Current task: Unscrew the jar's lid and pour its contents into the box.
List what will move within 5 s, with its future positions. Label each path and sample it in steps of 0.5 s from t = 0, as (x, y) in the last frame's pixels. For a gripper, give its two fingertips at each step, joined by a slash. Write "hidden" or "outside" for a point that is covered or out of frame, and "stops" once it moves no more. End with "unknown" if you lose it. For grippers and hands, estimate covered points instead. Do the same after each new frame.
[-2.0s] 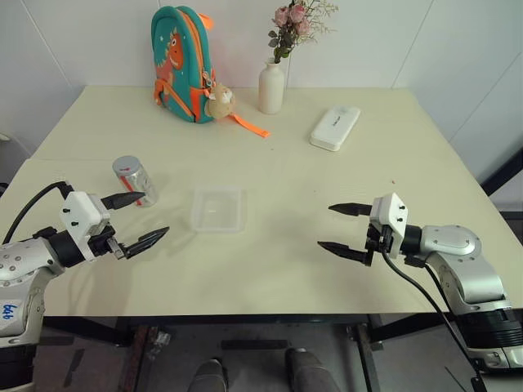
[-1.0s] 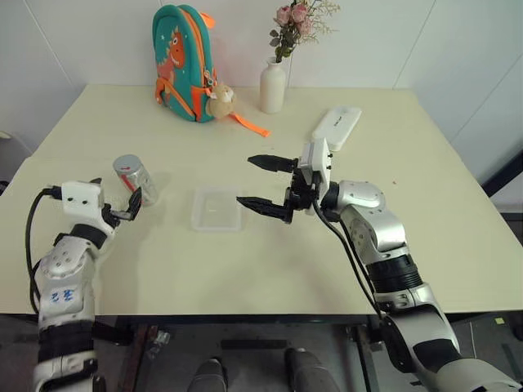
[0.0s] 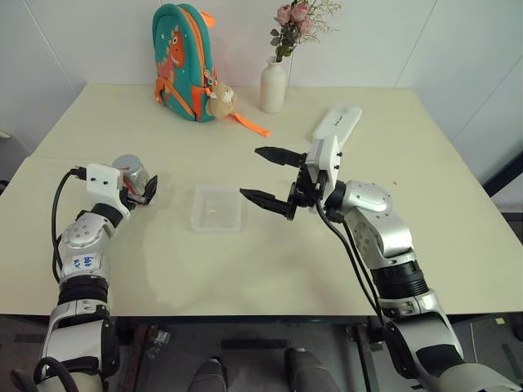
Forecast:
silver jar with red stripe: (136, 181) (135, 180) (181, 177) (227, 207) (225, 198) (226, 191) (233, 208) (238, 213) (231, 194) (226, 188) (226, 190)
gray lid with red arrow: (127, 165) (129, 164) (175, 154) (227, 184) (223, 174) (224, 167) (231, 186) (237, 191) (227, 171) (221, 164) (221, 166)
left gripper: (119, 166)/(157, 175) (123, 166)/(149, 171) (181, 159)/(199, 176) (231, 187)/(240, 208) (229, 178)/(239, 199) (229, 171)/(240, 192) (239, 188)/(248, 212) (244, 191)/(253, 219) (233, 172)/(244, 198) (227, 167)/(241, 190) (229, 170)/(243, 191)
right gripper: (254, 149)/(239, 189) (255, 153)/(240, 192) (244, 147)/(227, 184) (211, 158)/(193, 192) (217, 150)/(197, 179) (217, 150)/(200, 172) (218, 170)/(214, 198) (218, 176)/(225, 207) (213, 157)/(208, 197) (210, 146)/(202, 184) (211, 139)/(205, 177)

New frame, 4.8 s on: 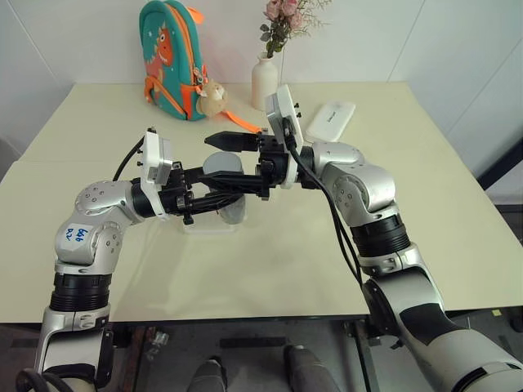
right gripper: (203, 140)/(197, 178) (222, 136)/(217, 175) (232, 135)/(232, 171) (213, 142)/(210, 179) (219, 142)/(215, 179) (239, 136)/(238, 171) (225, 140)/(223, 175) (204, 149)/(200, 185) (212, 143)/(209, 180) (220, 143)/(220, 179) (210, 151)/(211, 185)

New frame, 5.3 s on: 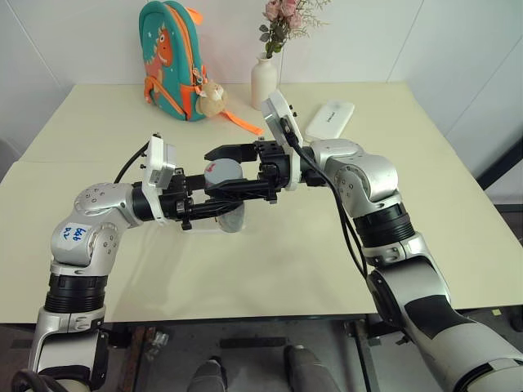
silver jar with red stripe: (226, 198) (226, 198) (221, 198) (211, 190) (194, 176) (163, 166) (166, 160) (160, 150) (147, 144) (135, 145) (129, 171)
gray lid with red arrow: (223, 174) (222, 170) (270, 149) (334, 195) (336, 219) (338, 219) hidden hidden hidden hidden hidden
left gripper: (230, 178)/(244, 201) (230, 176)/(244, 198) (225, 179)/(238, 201) (214, 172)/(229, 193) (196, 160)/(212, 178) (166, 152)/(180, 165) (176, 154)/(178, 151) (172, 148)/(177, 137) (151, 137)/(163, 137) (131, 133)/(149, 141) (114, 158)/(141, 161)
right gripper: (203, 157)/(203, 190) (203, 158)/(202, 181) (256, 140)/(251, 154) (333, 182)/(315, 197) (314, 192)/(297, 214) (264, 173)/(255, 209) (270, 181)/(260, 214) (274, 182)/(262, 215) (274, 181)/(262, 212) (274, 180)/(262, 211) (276, 181)/(264, 215)

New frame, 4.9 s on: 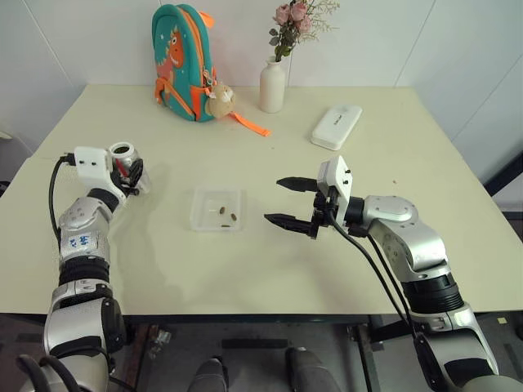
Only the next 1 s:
silver jar with red stripe: (130, 169) (126, 180) (130, 180)
left gripper: (117, 155)/(142, 158) (102, 171)/(136, 171) (82, 200)/(120, 209)
right gripper: (276, 181)/(264, 215) (275, 181)/(263, 216) (275, 195)/(264, 228)

